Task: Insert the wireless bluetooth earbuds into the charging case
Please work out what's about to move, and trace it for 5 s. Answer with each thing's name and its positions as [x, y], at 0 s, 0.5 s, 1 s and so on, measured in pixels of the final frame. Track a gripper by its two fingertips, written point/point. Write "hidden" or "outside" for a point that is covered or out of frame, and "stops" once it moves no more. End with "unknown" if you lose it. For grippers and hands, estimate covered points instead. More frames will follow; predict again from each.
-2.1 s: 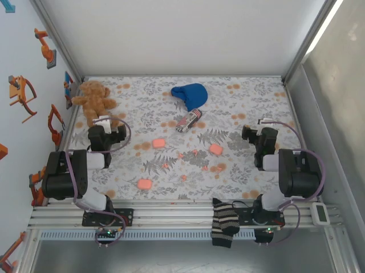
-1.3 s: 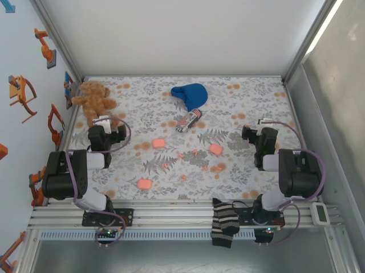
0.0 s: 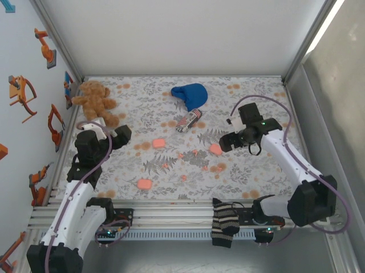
pink charging case: [216, 149] [216, 149] [216, 149] [216, 149] hidden hidden [208, 124] [199, 124] hidden hidden hidden
robot's left gripper: [111, 133]/[127, 128] [112, 140]/[128, 134] [111, 143]/[127, 136] [110, 143]/[127, 136] [110, 143]/[126, 137] [121, 133]/[135, 130] [162, 124]/[170, 126] [187, 126]/[193, 129] [198, 127]/[202, 129] [200, 129]/[203, 130] [200, 129]/[202, 130]
robot's right gripper: [224, 145]/[242, 139] [213, 155]/[227, 143] [211, 155]/[221, 144] [212, 156]/[219, 147] [213, 154]/[218, 148] [212, 138]/[217, 131] [208, 129]/[213, 121] [202, 133]/[207, 124] stops

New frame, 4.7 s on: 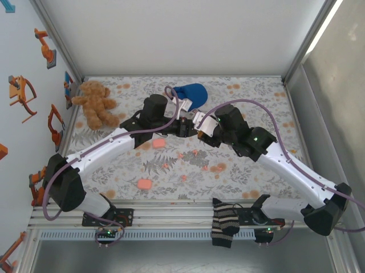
pink charging case: hidden hidden [185, 120] [184, 119] [185, 121] [185, 121] [184, 120] [183, 122] [173, 130] [159, 140] [161, 140]
robot's left gripper: [200, 129]/[202, 130] [198, 128]/[199, 129] [180, 122]/[182, 124] [182, 121]/[183, 125] [183, 124]/[184, 129] [183, 125]/[183, 129] [182, 124]/[183, 129] [182, 126]/[183, 130] [169, 137]/[171, 141] [156, 145]/[158, 149] [158, 145]/[160, 149]
robot's right gripper: [200, 133]/[205, 124] [197, 136]/[208, 118] [199, 131]/[213, 112] [188, 133]/[198, 115] [188, 125]/[199, 110] [188, 122]/[200, 107] [188, 118]/[201, 104] [190, 115]/[203, 102] [204, 115]/[218, 108] [203, 141]/[213, 139] [205, 160]/[213, 160]

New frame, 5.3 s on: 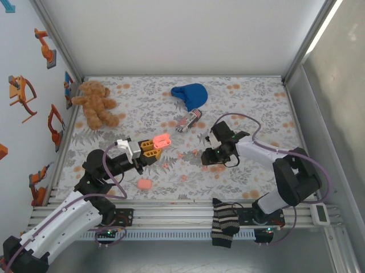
pink charging case: [161, 140] [161, 140] [161, 140] [162, 141] [165, 141] [171, 140] [181, 136] [186, 134] hidden hidden [186, 134]
robot's left gripper: [159, 145]/[161, 149] [159, 145]/[161, 149] [159, 145]/[161, 150] [159, 145]/[161, 150] [160, 146]/[162, 150] [169, 145]/[171, 149] [182, 140]/[184, 144] stops
robot's right gripper: [203, 162]/[210, 162] [202, 166]/[207, 166] [202, 168]/[207, 168] [203, 168]/[206, 168] [205, 159]/[208, 158] [207, 139]/[210, 137] [196, 135]/[199, 131] [187, 135]/[189, 131] [184, 136]/[186, 132] [183, 138]/[187, 132] [181, 138]/[189, 127]

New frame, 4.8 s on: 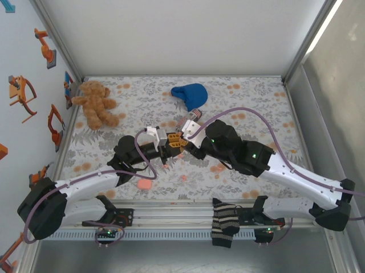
pink charging case: [186, 134] [186, 133] [176, 134] [168, 136] [166, 138] stops
pink earbud: hidden [182, 135] [172, 137] [165, 140] [163, 142] stops
robot's left gripper: [185, 140]/[186, 144] [183, 137]/[185, 142] [174, 137]/[175, 142] [165, 140]/[167, 145] [164, 142]/[166, 147] stops
robot's right gripper: [182, 140]/[187, 132] [186, 122]/[199, 109] [217, 115]/[232, 110] [219, 143]/[232, 143] [220, 162]/[229, 162] [218, 167]/[226, 168] [215, 169]/[222, 169] [216, 169]/[222, 169] [217, 169]/[222, 169] [218, 162]/[222, 162] [217, 162]/[225, 161]

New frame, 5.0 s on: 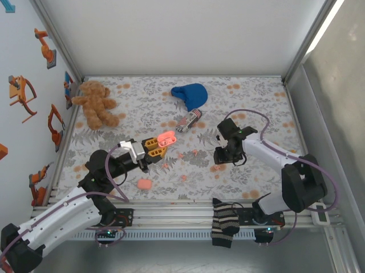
robot's right gripper: [217, 161]/[225, 161] [216, 167]/[224, 167] [216, 161]/[225, 161] [215, 163]/[224, 162] [212, 165]/[221, 164] [213, 170]/[222, 168] [219, 172]/[229, 170] [214, 164]/[222, 163] [214, 167]/[221, 166] stops

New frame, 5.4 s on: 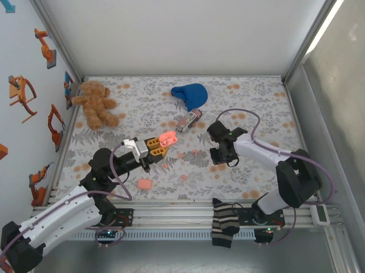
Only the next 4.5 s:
pink charging case: [168, 139] [176, 134] [186, 124] [192, 118] [194, 116] [194, 116] [194, 116] [193, 115] [192, 115] [188, 118]
pink earbud: [164, 143] [173, 138] [183, 128] [189, 121] [191, 120] [191, 119] [191, 119] [190, 119] [189, 119] [184, 121]
robot's left gripper: [165, 143]/[167, 147] [174, 138]/[176, 143] [184, 129]/[186, 133] [191, 123]/[193, 128] [192, 122]/[194, 126] [192, 122]/[194, 126] [192, 122]/[194, 126] [192, 121]/[194, 125] [191, 120]/[193, 125] [185, 123]/[187, 128]
robot's right gripper: [216, 161]/[221, 160] [218, 132]/[223, 131] [213, 109]/[217, 107] [201, 109]/[205, 106] [198, 113]/[202, 110] [197, 113]/[201, 111] [197, 115]/[202, 112] [193, 119]/[202, 113] [195, 108]/[211, 100] [197, 112]/[211, 105]

